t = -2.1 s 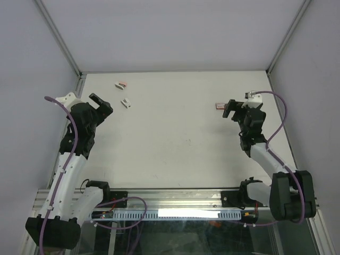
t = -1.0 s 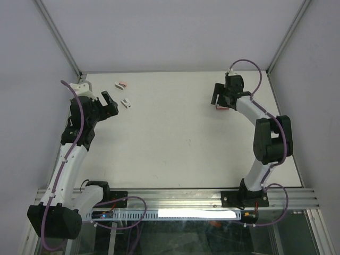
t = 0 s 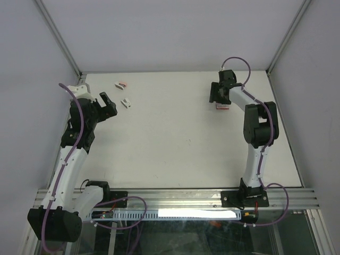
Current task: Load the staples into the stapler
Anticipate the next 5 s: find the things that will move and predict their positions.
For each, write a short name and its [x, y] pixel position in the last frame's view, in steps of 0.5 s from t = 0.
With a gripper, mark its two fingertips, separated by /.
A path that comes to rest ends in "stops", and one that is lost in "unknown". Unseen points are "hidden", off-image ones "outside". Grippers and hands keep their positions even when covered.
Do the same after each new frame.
red and white staple box sleeve: [222, 106] [220, 109] [215, 117] [189, 142] [185, 144] stops
robot's left gripper: [96, 110]/[114, 104] [94, 110]/[112, 103] [96, 110]/[114, 103] [96, 110]/[114, 104] [102, 110]/[119, 104] [154, 117]/[168, 120] [178, 132]/[188, 142] [180, 139]/[187, 150] [179, 142]/[184, 150] stops
robot's right gripper: [212, 102]/[222, 103] [213, 103]/[222, 104] [205, 115]/[214, 115] [179, 139]/[188, 139] [182, 127]/[193, 126] [200, 132]/[209, 134] [199, 136]/[206, 139] [197, 135]/[203, 137] [194, 139]/[199, 141] [191, 140]/[194, 142] [189, 142]/[190, 143]

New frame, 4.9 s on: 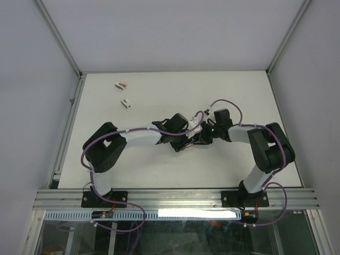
red and white staple box sleeve: [185, 144] [185, 144] [185, 144] [185, 144] [186, 143] [186, 143] [186, 143] [186, 143] [187, 143] [187, 142] [192, 140]
robot's left gripper: [180, 143]/[184, 149] [180, 143]/[183, 149] [180, 143]/[183, 149] [180, 143]/[183, 149] [178, 140]/[185, 152] [172, 129]/[181, 132] [173, 142]/[177, 140] [175, 144]/[178, 143] [177, 144]/[179, 143] [179, 143]/[179, 143] [176, 142]/[177, 141]
robot's right gripper: [189, 142]/[191, 143] [187, 142]/[189, 143] [191, 140]/[192, 141] [190, 141]/[191, 141] [190, 141]/[190, 141] [193, 141]/[193, 141] [193, 141]/[193, 141] [193, 141]/[193, 141] [193, 141]/[193, 141] [193, 140]/[193, 140] [196, 139]/[196, 139]

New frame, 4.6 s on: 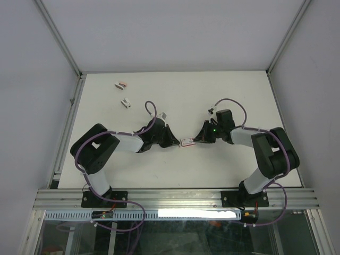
red and white staple box sleeve: [188, 142] [194, 139] [201, 137] [209, 136] [209, 138] [209, 138] [209, 138] [209, 138] [209, 138] hidden hidden
inner tray of staples: [185, 142] [178, 142] [171, 141] [163, 141] [161, 142] [161, 142] [161, 142] [161, 142] [161, 142] [161, 142] hidden
small white stapler: [126, 103] [126, 103] [126, 103] [126, 103] [126, 103] [126, 103] [126, 104] [127, 104] [144, 112] [167, 135] [178, 155]
robot's left gripper: [178, 143]/[179, 142] [175, 141]/[176, 141] [164, 142]/[165, 142] [148, 143]/[159, 138] [123, 115]/[138, 106] [117, 113]/[131, 104] [122, 103]/[134, 97] [125, 103]/[129, 101] [145, 109]/[150, 108] [167, 129]/[170, 128] [181, 152]/[184, 153]
robot's right gripper: [194, 140]/[194, 140] [197, 139]/[197, 139] [206, 135]/[206, 135] [215, 136]/[218, 138] [219, 129]/[230, 137] [217, 126]/[228, 132] [214, 126]/[225, 131] [212, 127]/[222, 132] [206, 129]/[216, 132] [186, 140]/[194, 137] [189, 140]/[199, 137]

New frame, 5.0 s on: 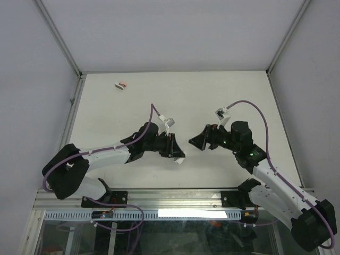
small white stapler: [179, 158] hidden hidden hidden hidden hidden [183, 162] [184, 166] [184, 164] [184, 158] [184, 158]
robot's left gripper: [181, 154]/[185, 154] [179, 165]/[182, 166] [177, 160]/[184, 165] [172, 161]/[181, 168] [175, 164]/[180, 168] [178, 165]/[181, 167] [181, 166]/[182, 168] [182, 167]/[183, 169] [180, 163]/[184, 170] [163, 132]/[177, 142] [160, 137]/[175, 145]
robot's right gripper: [189, 141]/[199, 138] [191, 149]/[200, 147] [192, 150]/[201, 148] [192, 149]/[202, 147] [193, 150]/[202, 147] [190, 155]/[198, 150] [187, 162]/[189, 155] [187, 167]/[186, 163] [184, 162]/[184, 160] [186, 153]/[189, 153] [185, 158]/[188, 158]

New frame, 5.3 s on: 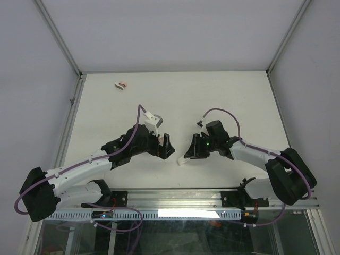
small white stapler: [183, 159] [185, 159] [185, 159] hidden hidden [187, 151] [187, 152] [188, 153] [188, 153] [188, 153] [190, 153]
robot's left gripper: [159, 142]/[174, 150] [166, 147]/[180, 156] [181, 151]/[190, 161] [186, 152]/[190, 158] [185, 155]/[187, 158] [187, 149]/[189, 152] [188, 150]/[189, 154] [188, 152]/[190, 155] [187, 152]/[189, 155] [187, 152]/[189, 155] [182, 141]/[195, 153]
robot's right gripper: [185, 156]/[188, 157] [187, 152]/[199, 153] [201, 145]/[214, 148] [202, 146]/[214, 149] [198, 152]/[208, 156] [193, 152]/[198, 156] [193, 150]/[195, 153] [191, 152]/[192, 153] [190, 153]/[191, 153] [190, 153]/[190, 153] [193, 147]/[193, 147]

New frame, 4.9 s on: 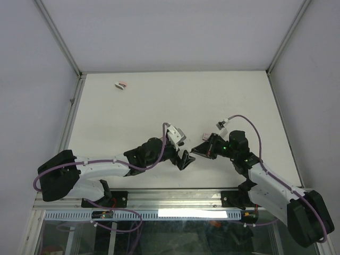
small white stapler: [190, 154] [194, 150] [195, 148] [195, 149] [194, 151] [190, 152] [187, 156] [186, 157] [189, 157] [193, 157] [194, 157]
robot's left gripper: [184, 143]/[195, 158] [180, 139]/[197, 143] [179, 142]/[196, 144] [179, 144]/[195, 145] [175, 145]/[191, 145] [167, 148]/[183, 149] [154, 150]/[171, 150] [147, 140]/[163, 138] [145, 139]/[161, 137] [155, 142]/[170, 141] [178, 147]/[189, 149]
robot's right gripper: [191, 150]/[191, 150] [197, 144]/[197, 144] [198, 146]/[198, 146] [198, 147]/[198, 147] [200, 148]/[200, 148] [201, 149]/[201, 149] [199, 153]/[199, 153] [196, 156]/[199, 157] [200, 155]/[204, 158] [203, 159]/[203, 159] [203, 159]/[203, 159]

